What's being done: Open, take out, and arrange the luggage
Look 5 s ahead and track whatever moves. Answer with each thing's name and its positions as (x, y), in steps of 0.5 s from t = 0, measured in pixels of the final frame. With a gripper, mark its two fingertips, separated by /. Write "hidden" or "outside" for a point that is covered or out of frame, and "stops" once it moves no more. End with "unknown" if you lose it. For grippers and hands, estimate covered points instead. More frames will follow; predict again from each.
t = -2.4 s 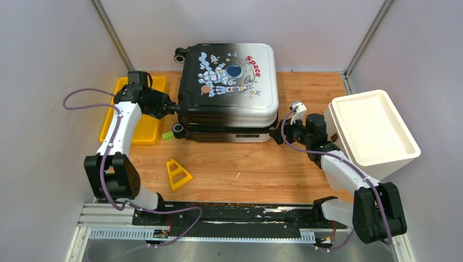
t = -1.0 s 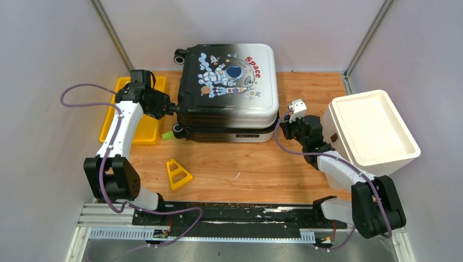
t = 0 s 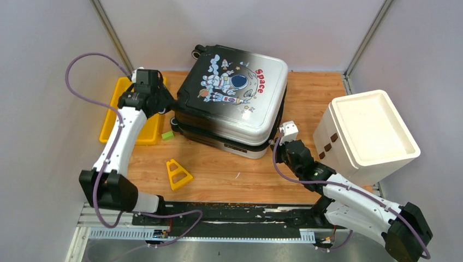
robot's left gripper: (156, 110)/(169, 101) (191, 140)/(197, 133) (208, 142)/(212, 134) (213, 140)/(215, 134) (212, 142)/(214, 136) (211, 144)/(213, 139) (212, 144)/(214, 138) (213, 141)/(215, 137) (216, 142)/(218, 136) (216, 140)/(216, 140) (213, 144)/(213, 144)
robot's right gripper: (272, 146)/(273, 146) (272, 147)/(273, 146) (271, 147)/(273, 146) (271, 147)/(273, 147) (271, 147)/(273, 146) (271, 147)/(273, 146) (271, 147)/(272, 146) (271, 147)/(272, 146) (271, 147)/(273, 147) (272, 144)/(273, 144) (280, 136)/(281, 136)

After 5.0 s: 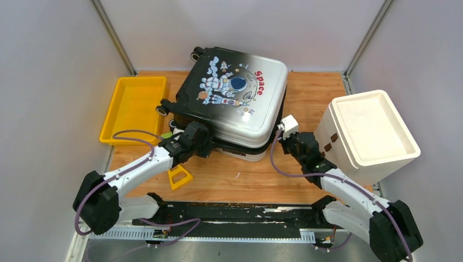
robot's left gripper: (213, 144)/(213, 144) (213, 145)/(213, 145) (211, 147)/(211, 147) (212, 147)/(212, 147) (211, 146)/(211, 146) (210, 144)/(210, 144) (208, 144)/(208, 144) (220, 143)/(221, 142) (235, 136)/(248, 134) (166, 97)/(182, 87) (162, 114)/(169, 98)
robot's right gripper: (280, 136)/(281, 135) (286, 116)/(287, 116) (293, 95)/(294, 95) (291, 86)/(292, 86) (286, 80)/(287, 80) (282, 77)/(283, 77) (312, 53)/(326, 51) (311, 44)/(324, 46) (290, 88)/(301, 93) (281, 106)/(297, 110) (275, 115)/(292, 119)

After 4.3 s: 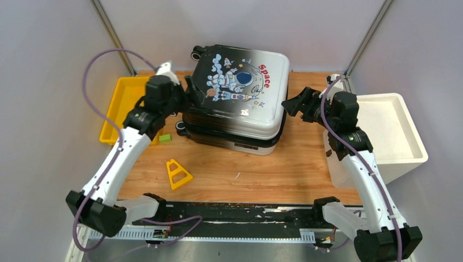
robot's left gripper: (187, 101)/(206, 96) (161, 113)/(169, 97) (164, 116)/(168, 100) (176, 107)/(178, 94) (184, 92)/(185, 81) (182, 78)/(182, 67) (178, 57)/(178, 48) (157, 74)/(166, 62) (160, 106)/(166, 92) (170, 106)/(172, 93) (179, 100)/(177, 91)
robot's right gripper: (283, 103)/(297, 107) (277, 113)/(293, 117) (274, 116)/(291, 119) (268, 115)/(284, 114) (247, 134)/(259, 118) (223, 152)/(229, 131) (240, 125)/(251, 109) (243, 123)/(257, 105) (239, 137)/(250, 116) (236, 142)/(246, 120) (232, 147)/(241, 126)

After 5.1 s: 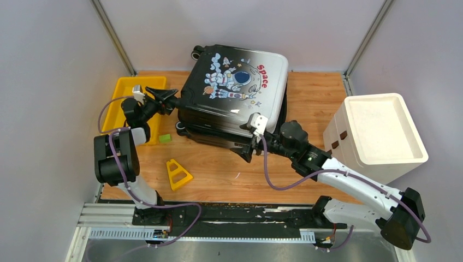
space-print suitcase: (231, 99) (234, 97) (234, 96) (238, 96) (235, 93) (236, 84) (239, 78) (241, 73) stops
robot's left gripper: (179, 99)/(177, 89) (181, 79)/(180, 70) (180, 75)/(179, 65) (171, 75)/(177, 63) (156, 109)/(172, 103) (179, 126)/(193, 120) (190, 126)/(195, 125) (200, 132)/(205, 131) (199, 131)/(205, 131) (198, 133)/(204, 132) (191, 116)/(205, 114)
robot's right gripper: (229, 149)/(238, 129) (220, 149)/(222, 140) (225, 127)/(227, 123) (242, 106)/(244, 103) (254, 76)/(257, 73) (266, 53)/(271, 49) (276, 42)/(281, 39) (281, 46)/(286, 44) (281, 54)/(286, 53) (282, 58)/(287, 58) (281, 60)/(287, 59)

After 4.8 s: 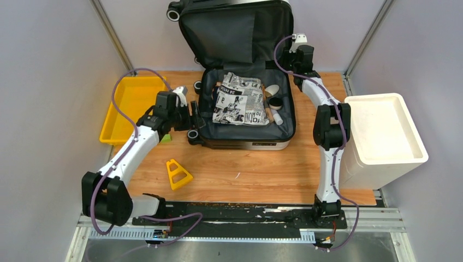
robot's left gripper: (191, 126)/(205, 124) (197, 125)/(207, 124) (198, 129)/(199, 129) (194, 132)/(201, 131) (190, 117)/(208, 116) (180, 115)/(199, 116) (183, 130)/(201, 134) (180, 130)/(198, 135) (179, 129)/(197, 134) stops
robot's right gripper: (281, 60)/(287, 59) (283, 58)/(288, 57) (281, 55)/(287, 55) (284, 49)/(291, 48) (281, 60)/(300, 61) (269, 109)/(289, 108) (306, 100)/(331, 101) (336, 96)/(357, 98) (340, 101)/(350, 103) (342, 100)/(348, 101) (342, 98)/(346, 99)

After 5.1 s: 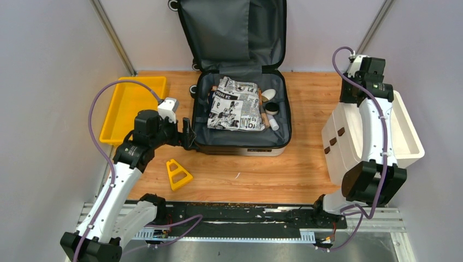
white drawer organizer: (371, 137) (366, 132) (362, 128) stops
robot's left gripper: (176, 130)/(195, 135) (175, 130)/(194, 135) (173, 130)/(192, 135) (178, 128)/(197, 133) (208, 122)/(223, 132) (217, 109)/(233, 123) (190, 110)/(210, 124) (178, 119)/(199, 131) stops
robot's right gripper: (341, 98)/(345, 98) (333, 95)/(337, 95) (326, 94)/(330, 94) (319, 85)/(337, 87) (336, 87)/(348, 95) (307, 113)/(319, 120) (315, 113)/(327, 123) (315, 116)/(325, 127) (321, 124)/(328, 136) (330, 128)/(335, 139) (334, 129)/(337, 135)

